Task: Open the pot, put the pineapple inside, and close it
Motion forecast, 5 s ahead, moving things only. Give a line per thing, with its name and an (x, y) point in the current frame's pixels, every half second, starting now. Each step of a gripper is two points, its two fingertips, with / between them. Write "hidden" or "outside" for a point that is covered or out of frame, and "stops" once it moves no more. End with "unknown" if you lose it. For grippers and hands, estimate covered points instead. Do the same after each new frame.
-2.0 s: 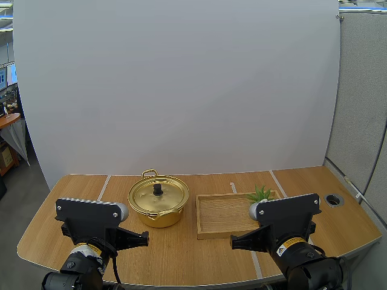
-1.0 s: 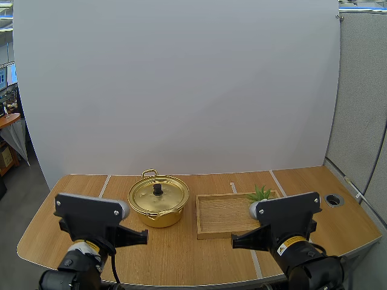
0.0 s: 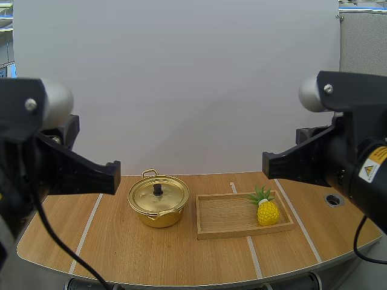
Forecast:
gold pot lid with black knob: (158, 194) (158, 194) (158, 194) (158, 194) (158, 194) (158, 194) (158, 194) (158, 194) (158, 194) (158, 194) (156, 161)
robot's left gripper: (79, 116)/(79, 116) (85, 126)/(85, 126) (116, 135)/(116, 135) (128, 159)/(128, 159) (116, 162)/(142, 167) (121, 159)/(148, 173) (141, 166)/(162, 180) (151, 167)/(170, 179) (150, 171)/(168, 182) (151, 175)/(168, 185) (156, 175)/(162, 179)
robot's right gripper: (304, 131)/(304, 131) (302, 143)/(302, 143) (278, 163)/(278, 163) (271, 170)/(274, 170) (246, 171)/(281, 170) stops

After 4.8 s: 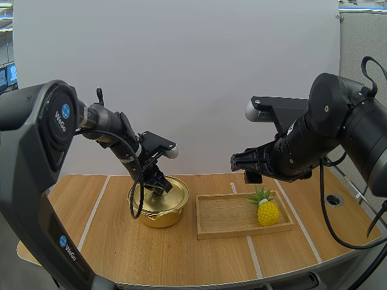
gold pot lid with black knob: (158, 194) (152, 112) (146, 47) hidden hidden hidden hidden hidden hidden hidden hidden
robot's left gripper: (156, 180)/(163, 184) (153, 123)/(161, 128) (138, 13)/(148, 19) outside stops
robot's right gripper: (246, 171)/(282, 170) (246, 171)/(282, 170) (246, 171)/(282, 170) (246, 171)/(282, 170) (246, 170)/(282, 169) (254, 169)/(289, 168) (256, 182)/(288, 179) (270, 185)/(300, 182) (263, 191)/(291, 188) (258, 197)/(284, 195) (256, 203)/(282, 202)

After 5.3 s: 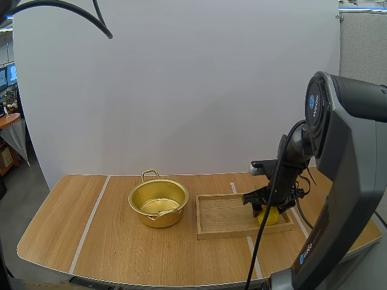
yellow toy pineapple: (265, 208) (266, 208) (247, 188) (191, 169) (155, 174) (158, 186) (161, 197) (160, 204) stops
robot's right gripper: (255, 208)/(280, 207) (257, 211)/(278, 209) (249, 198)/(270, 195) (183, 171)/(205, 164) (145, 178)/(166, 170) (149, 192)/(169, 184) (152, 201)/(170, 192) (152, 198)/(174, 187) (153, 150)/(180, 140) (173, 129)/(206, 118) (202, 169)/(235, 152)

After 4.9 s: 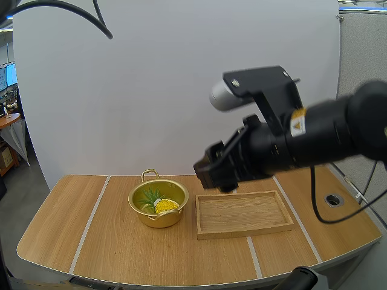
gold pot lid with black knob: hidden hidden hidden hidden hidden hidden (149, 63) (152, 109) (154, 156) (158, 179) (159, 187)
robot's left gripper: outside outside outside outside outside outside (143, 13)/(152, 22) (151, 117)/(158, 125) (152, 145)/(158, 152) (157, 164)/(162, 170) (158, 173)/(164, 179)
robot's right gripper: (198, 160)/(232, 144) (216, 203)/(247, 183) (236, 196)/(239, 195) (239, 195)/(239, 195) stops

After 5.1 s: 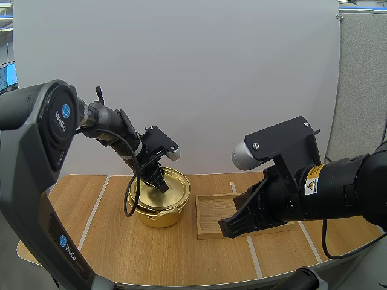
robot's left gripper: (158, 173)/(164, 179) (157, 175)/(163, 181) (158, 178)/(164, 183) (158, 178)/(164, 184) (155, 174)/(169, 188) (147, 109)/(164, 128) (135, 64)/(155, 89) (131, 60)/(153, 87) (134, 61)/(136, 63) (123, 46)/(123, 47) (102, 27)/(102, 27)
robot's right gripper: (240, 196)/(240, 196) (240, 196)/(240, 196) (240, 196)/(240, 196) (240, 196)/(240, 196) (240, 196)/(240, 196) (240, 197)/(240, 197) (241, 198)/(241, 198) (241, 198)/(241, 198) (241, 198)/(241, 198) (239, 199)/(239, 199) (234, 188)/(234, 188)

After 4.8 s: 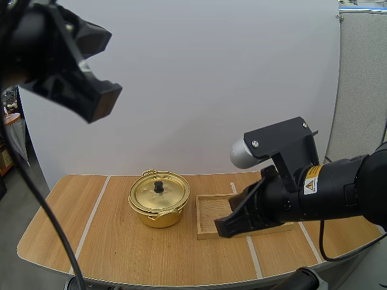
robot's left gripper: (113, 36)/(113, 36) (81, 11)/(81, 11) (77, 74)/(77, 74) (99, 119)/(99, 119) (111, 154)/(111, 154) (120, 194)/(120, 194) (122, 197)/(122, 197) (118, 208)/(118, 208) stops
robot's right gripper: (237, 200)/(237, 200) (262, 141)/(262, 141) (289, 101)/(289, 101) (286, 110)/(286, 110) (268, 156)/(268, 156) (260, 200)/(260, 200) (259, 209)/(259, 209) (263, 215)/(263, 215) stops

